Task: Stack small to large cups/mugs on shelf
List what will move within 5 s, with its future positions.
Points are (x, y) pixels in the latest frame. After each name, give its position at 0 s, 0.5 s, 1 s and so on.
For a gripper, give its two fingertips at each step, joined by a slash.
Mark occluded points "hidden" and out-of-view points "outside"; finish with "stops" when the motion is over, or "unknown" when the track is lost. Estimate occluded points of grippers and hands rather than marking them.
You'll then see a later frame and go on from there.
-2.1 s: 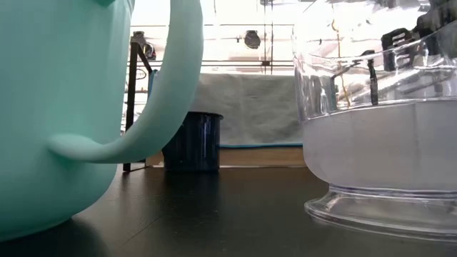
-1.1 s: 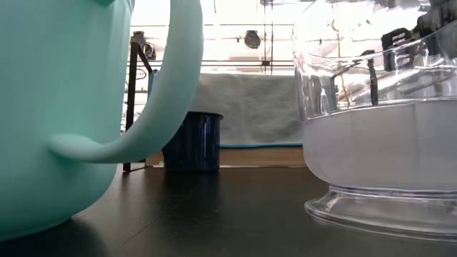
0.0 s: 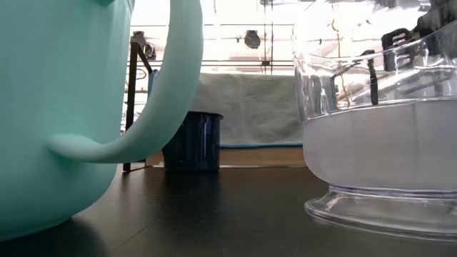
black robot gripper: outside outside outside outside outside outside outside outside (150, 27)/(74, 11) (147, 41)/(71, 22) (144, 34)/(70, 17)

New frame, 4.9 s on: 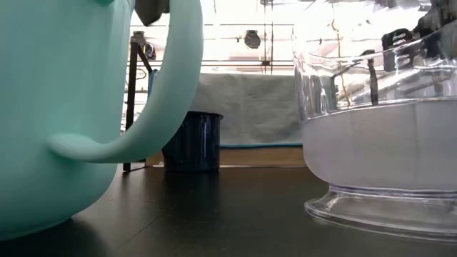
mint green mug: (16, 104) (16, 104) (16, 104) (16, 104) (16, 104) (15, 103) (12, 101) (9, 97) (6, 92) (27, 44) (70, 19)
black robot gripper: (146, 26)/(71, 9) (133, 69)/(64, 50) (133, 71)/(64, 52) (129, 65)/(65, 48) (129, 60)/(75, 47) (129, 56)/(93, 47) (123, 53)/(105, 49) (109, 74)/(94, 69) (96, 94)/(84, 89) (117, 58)/(105, 54) (140, 34)/(130, 30)

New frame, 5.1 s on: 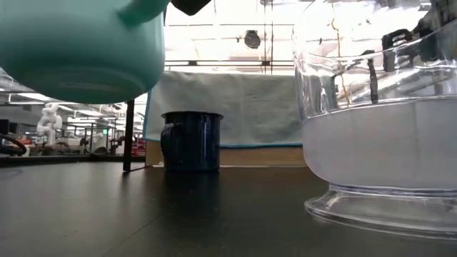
mint green mug: (80, 16) (131, 23) (159, 35) (181, 18) (205, 2) (217, 7) (228, 13) (222, 5) (212, 0) (199, 1) (194, 4)
black robot gripper: (144, 30)/(134, 26) (174, 35)/(165, 31) (192, 43)/(183, 39) outside outside outside (244, 11)/(239, 8) outside outside outside (204, 1)/(200, 0)

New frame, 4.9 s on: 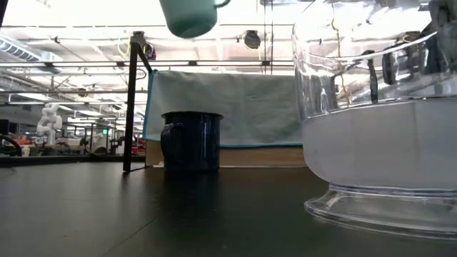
mint green mug: (188, 2) (221, 10) (238, 41) (247, 62) (256, 84) (259, 98) (258, 107) (257, 116) (258, 118) (258, 113) (246, 126)
black robot gripper: (198, 0)/(193, 0) (230, 4)/(225, 1) (248, 34)/(243, 31) (258, 56)/(253, 54) (268, 78)/(262, 77) (271, 92)/(266, 91) (270, 101)/(265, 100) (269, 110)/(264, 109) (270, 113)/(264, 111) (271, 107)/(266, 105) (260, 119)/(254, 117)

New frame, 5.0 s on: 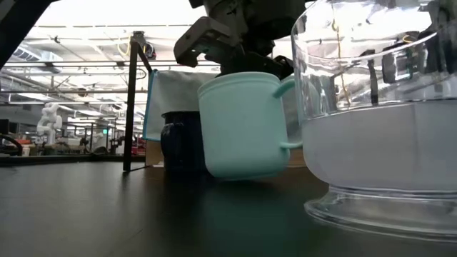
black robot gripper: (260, 119)/(254, 117) (261, 121)/(256, 119) (253, 128)/(248, 128) (263, 128)/(247, 127) (291, 104)/(269, 101) (277, 68)/(257, 63) (266, 52)/(258, 52) (261, 49)/(256, 51) outside outside outside

